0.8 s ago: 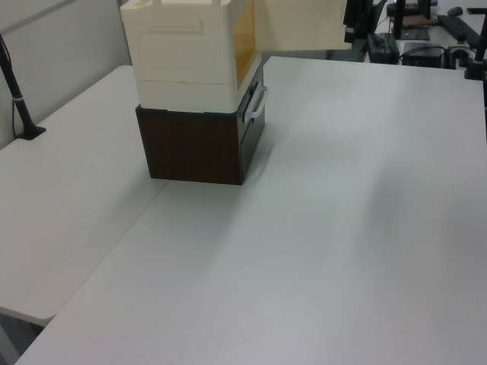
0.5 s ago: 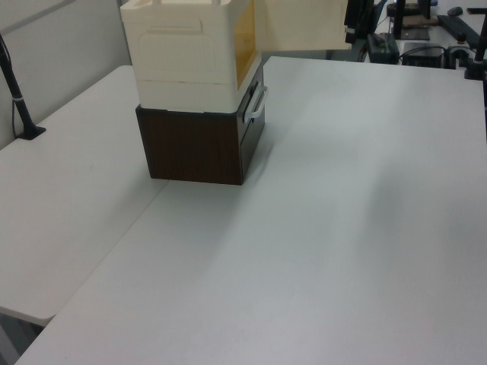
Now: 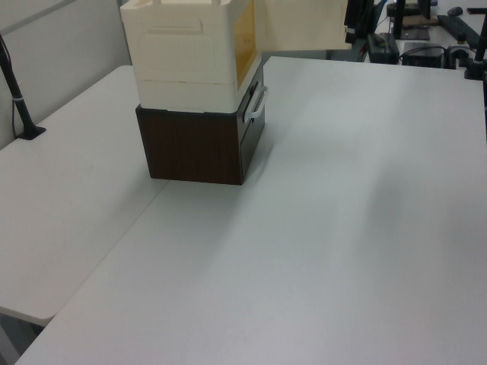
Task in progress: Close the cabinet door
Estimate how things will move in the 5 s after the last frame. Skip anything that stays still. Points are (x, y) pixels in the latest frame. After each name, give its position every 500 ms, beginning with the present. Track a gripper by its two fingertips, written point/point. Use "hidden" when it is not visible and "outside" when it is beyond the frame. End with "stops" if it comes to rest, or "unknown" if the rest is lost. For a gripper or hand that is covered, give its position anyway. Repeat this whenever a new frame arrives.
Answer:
cream cabinet door with orange handle: (305, 19) (305, 19) (305, 19) (305, 19) (305, 19) (305, 19) (305, 19) (305, 19) (305, 22) (287, 31) (270, 37)
black robot gripper: (349, 42)/(352, 39) (351, 42)/(354, 39) (351, 38)/(353, 35) (349, 33)/(352, 30) outside outside outside outside outside (287, 35)/(288, 32) (274, 39)/(275, 36)

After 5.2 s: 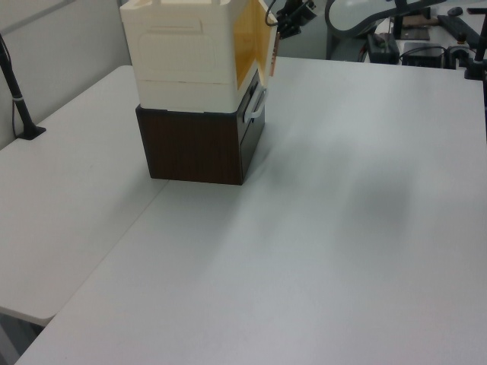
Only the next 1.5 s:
cream cabinet door with orange handle: (266, 39) (246, 41) stops
black robot gripper: (268, 40)/(269, 37) (251, 42)/(250, 38) (252, 38)/(252, 33) (295, 38)/(293, 33)

